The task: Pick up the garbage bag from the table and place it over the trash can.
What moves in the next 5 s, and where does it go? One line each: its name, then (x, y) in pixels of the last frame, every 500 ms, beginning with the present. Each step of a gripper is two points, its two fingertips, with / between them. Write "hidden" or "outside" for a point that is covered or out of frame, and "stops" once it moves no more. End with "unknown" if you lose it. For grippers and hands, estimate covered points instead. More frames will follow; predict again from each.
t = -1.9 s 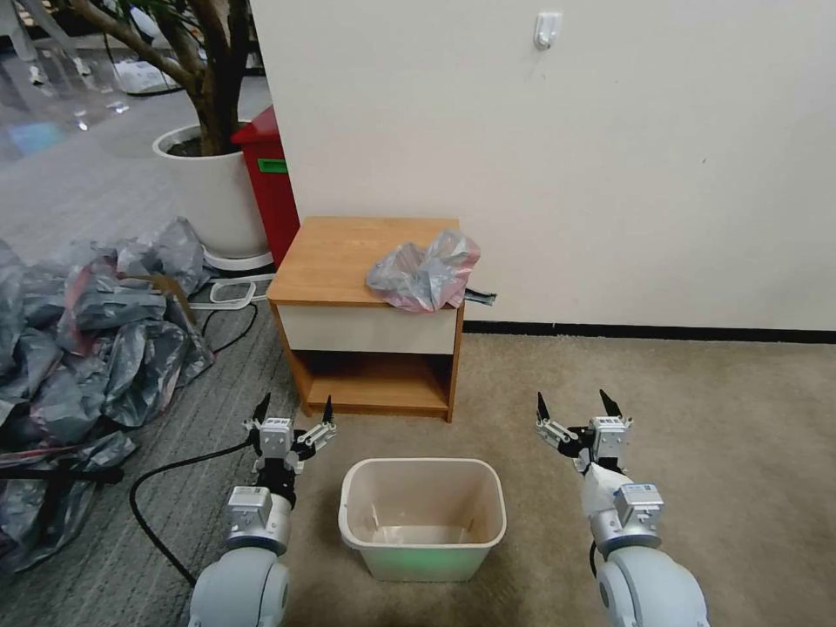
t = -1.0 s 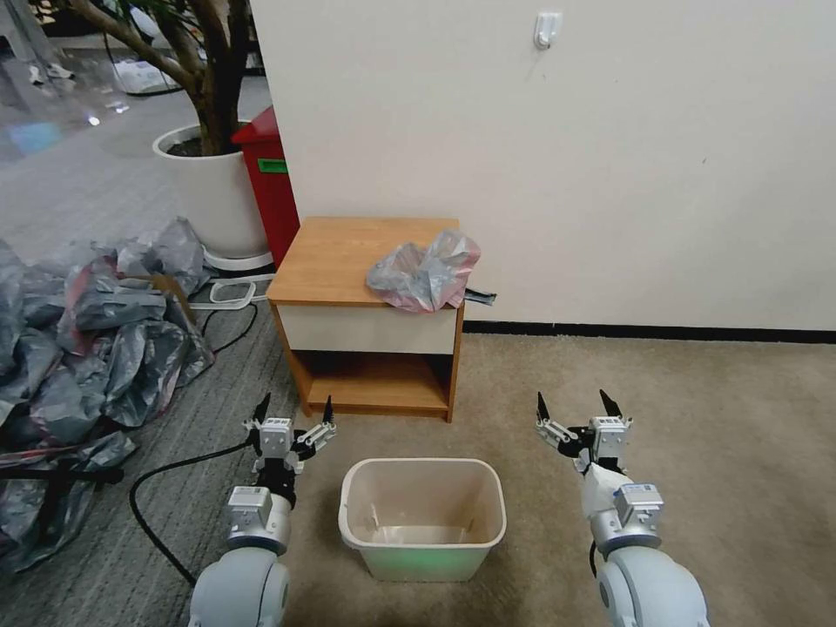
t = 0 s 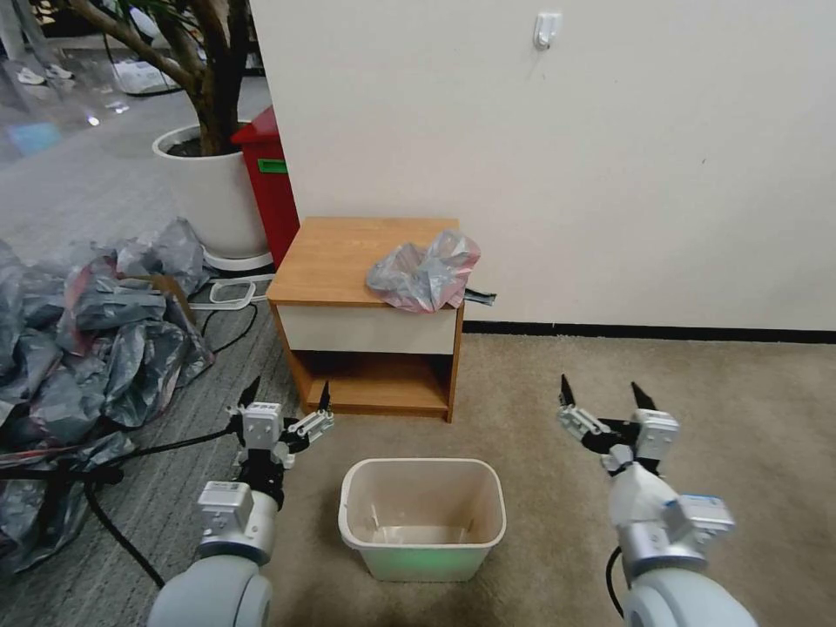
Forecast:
gray garbage bag with pink edge: (425, 272) (425, 272) (425, 272) (425, 272) (425, 272) (425, 271) (423, 271) (415, 276) (393, 327) (368, 455) (358, 483)
robot's left gripper: (260, 377)/(328, 381) (243, 383)/(318, 388) (244, 394)/(317, 399) (244, 401)/(317, 407) (245, 402)/(318, 407) (248, 401)/(321, 407) (249, 401)/(322, 406) (246, 395)/(320, 402) (248, 385)/(322, 391) (246, 375)/(321, 380) (247, 378)/(321, 383)
robot's right gripper: (636, 385)/(567, 376) (635, 387)/(569, 372) (558, 350)/(531, 317) (495, 327)/(491, 286) (482, 304)/(482, 265) (483, 313)/(481, 280) (483, 298)/(482, 279) (480, 288)/(480, 288) (459, 316)/(459, 316) (426, 413)/(426, 413) (410, 420)/(410, 420)

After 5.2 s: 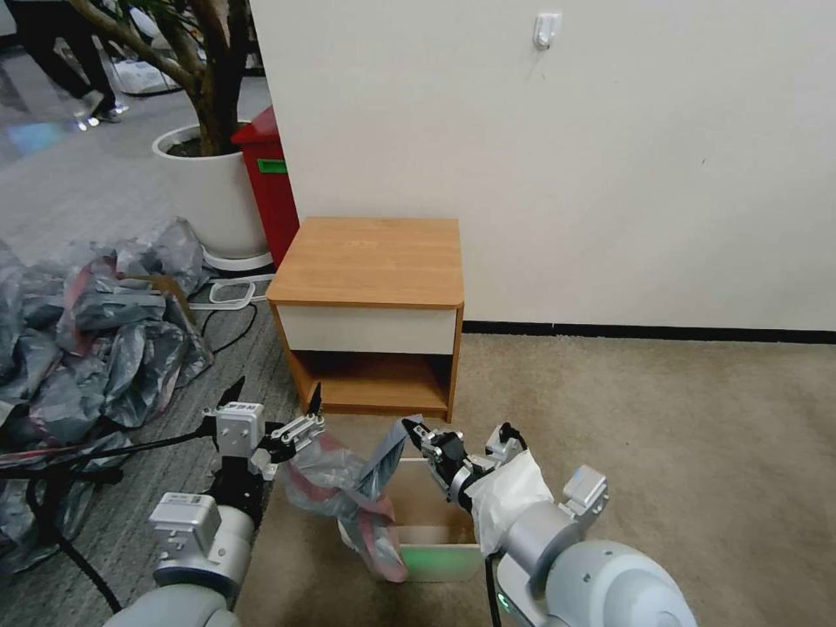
gray garbage bag with pink edge: (354, 494) (328, 487) (320, 484) (340, 485) (363, 487) (368, 495) (382, 504) (384, 504) stops
robot's left gripper: (246, 378)/(321, 383) (215, 363)/(294, 366) (194, 348)/(274, 347) (204, 350)/(282, 350) (210, 352)/(287, 352) (215, 354)/(292, 355) (239, 356)/(314, 361) (284, 402)/(350, 415) (292, 435)/(354, 448) (314, 453)/(356, 463) (326, 468)/(359, 475)
robot's right gripper: (405, 424)/(405, 424) (388, 418)/(388, 418) (357, 403)/(357, 403) (402, 436)/(402, 436) (437, 469)/(437, 469) (447, 492)/(441, 473) (482, 500)/(463, 448) (547, 424)/(512, 386) (563, 412)/(514, 394) (571, 412)/(522, 393) (572, 415)/(523, 394)

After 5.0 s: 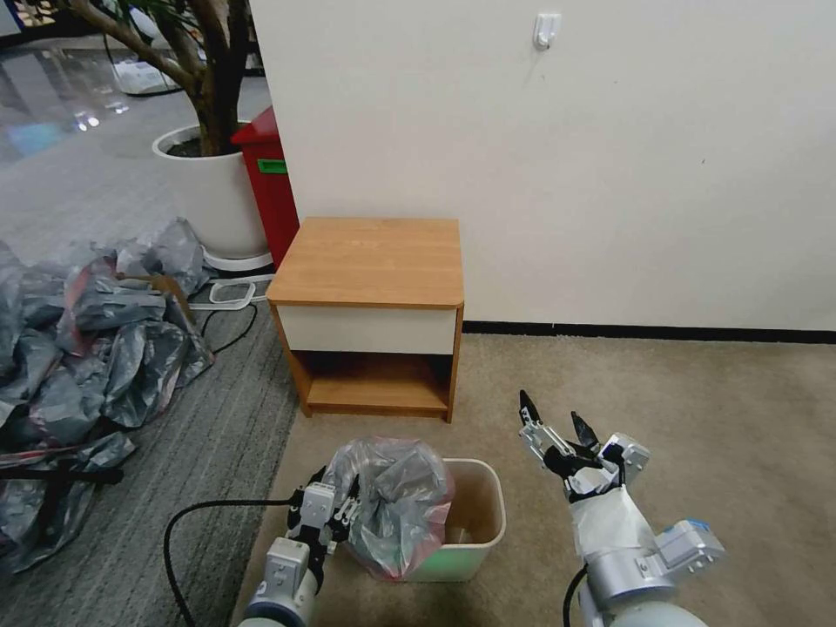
gray garbage bag with pink edge: (389, 504) (394, 505) (395, 506) (401, 478) (411, 454) (419, 452) (421, 452) (427, 443) (434, 435) (439, 432) (436, 419)
beige plastic trash can: (422, 517) (422, 517) (422, 518) (430, 491) (440, 465) (450, 461) (456, 460) (457, 458) (454, 458) (452, 456) (446, 445)
robot's left gripper: (326, 468)/(359, 475) (337, 483)/(365, 489) (339, 493)/(361, 496) (354, 444)/(360, 445) (362, 422)/(368, 423) (371, 420)/(378, 421) (375, 424)/(382, 425) (373, 425)/(379, 426) (372, 421)/(378, 422) (371, 418)/(376, 419) (371, 412)/(377, 412)
robot's right gripper: (572, 415)/(523, 394) (572, 417)/(523, 396) (570, 423)/(521, 401) (523, 451)/(472, 444) (486, 466)/(436, 461) (480, 445)/(436, 436) (468, 438)/(452, 434) (482, 398)/(482, 398) (501, 391)/(501, 391) (521, 373)/(521, 373) (526, 371)/(525, 371)

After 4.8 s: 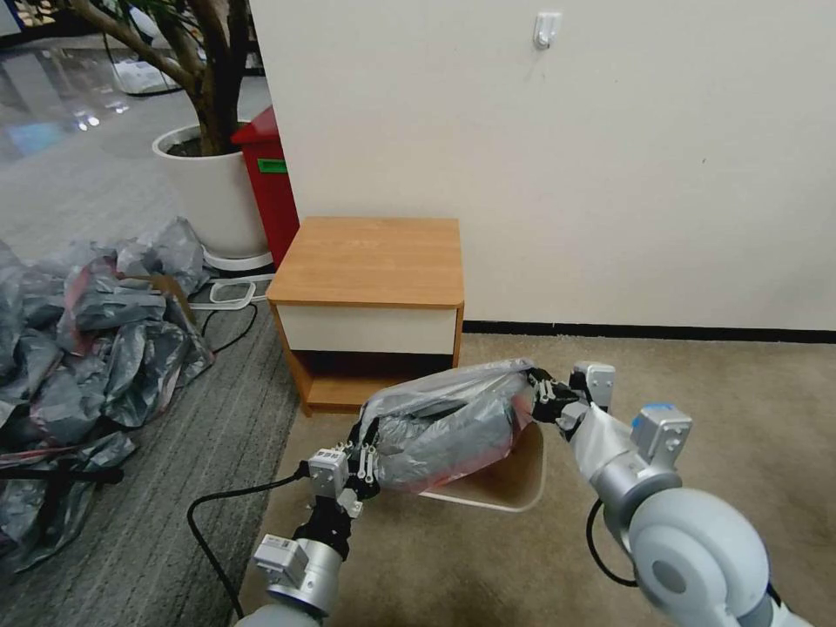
gray garbage bag with pink edge: (441, 425) (427, 410) (414, 395) (408, 382) (417, 378) (422, 376) (425, 374) (421, 374) (412, 375) (401, 378) (390, 381)
beige plastic trash can: (453, 453) (436, 431) (420, 411) (416, 399) (424, 397) (428, 394) (428, 393) (421, 391) (411, 389) (399, 389) (386, 388)
robot's left gripper: (371, 412)/(377, 413) (360, 414)/(366, 414) (338, 401)/(343, 400) (331, 384)/(337, 383) (342, 379)/(348, 378) (341, 375)/(347, 374) (340, 373)/(347, 373) (331, 373)/(338, 372) (318, 374)/(324, 373) (305, 371)/(311, 369) (301, 374)/(307, 373)
robot's right gripper: (527, 364)/(527, 364) (531, 383)/(509, 382) (486, 422)/(438, 415) (474, 418)/(422, 412) (469, 414)/(418, 406) (481, 414)/(429, 405) (462, 402)/(420, 392) (441, 395)/(426, 391) (436, 398)/(436, 398) (439, 415)/(439, 415) (457, 423)/(437, 421)

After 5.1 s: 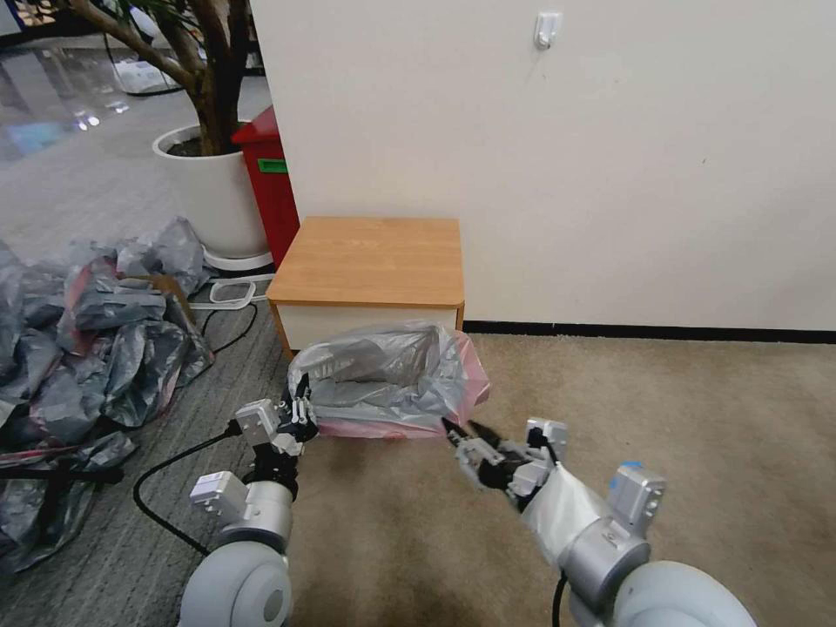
gray garbage bag with pink edge: (388, 381) (380, 379) (383, 376) (386, 375) (390, 374) (398, 372) (402, 371) (398, 374) (399, 375) (396, 381) (395, 385)
robot's left gripper: (301, 375)/(306, 373) (295, 376)/(300, 374) (300, 375)/(305, 373) (305, 374)/(310, 372) (311, 373)/(316, 371) (312, 373)/(317, 371) (318, 374)/(323, 372) (315, 372)/(319, 370) (319, 373)/(323, 370) (318, 381)/(321, 378) (317, 388)/(320, 385)
robot's right gripper: (467, 425)/(442, 423) (520, 353)/(468, 342) (499, 352)/(453, 339) (489, 346)/(468, 338) (482, 345)/(482, 345) (491, 332)/(491, 332) (501, 330)/(501, 330) (484, 359)/(483, 359) (480, 360)/(479, 360) (475, 373)/(475, 373) (478, 379)/(478, 379)

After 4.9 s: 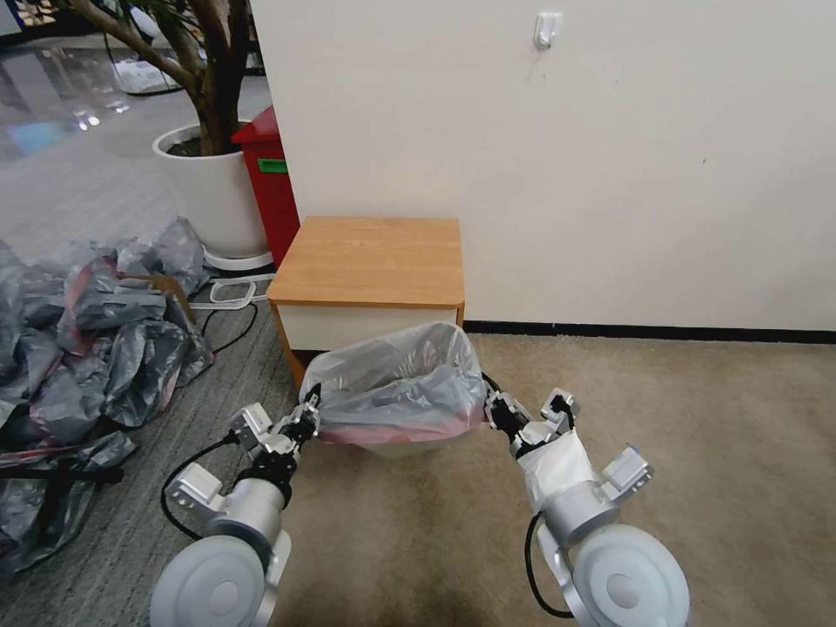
gray garbage bag with pink edge: (395, 385) (396, 385) (398, 384) (401, 382) (407, 374) (412, 371) (415, 372) (417, 372) (420, 371) stops
beige plastic trash can: (396, 392) (399, 392) (402, 393) (407, 392) (415, 384) (420, 381) (421, 383) (422, 382) (425, 381) stops
robot's left gripper: (316, 387)/(319, 385) (324, 387)/(327, 384) (325, 391)/(328, 388) (329, 395)/(332, 392) (339, 389)/(341, 386) (338, 387)/(340, 384) (342, 389)/(344, 386) (346, 390)/(348, 387) (348, 388)/(350, 385) (350, 383)/(353, 380) (351, 377)/(354, 374)
robot's right gripper: (475, 375)/(475, 375) (479, 382)/(479, 382) (491, 375)/(482, 367) (515, 383)/(493, 352) (516, 388)/(508, 342) (514, 385)/(506, 340) (505, 379)/(498, 340) (503, 361)/(502, 347) (504, 354)/(504, 354) (516, 358)/(516, 358) (509, 365)/(509, 364)

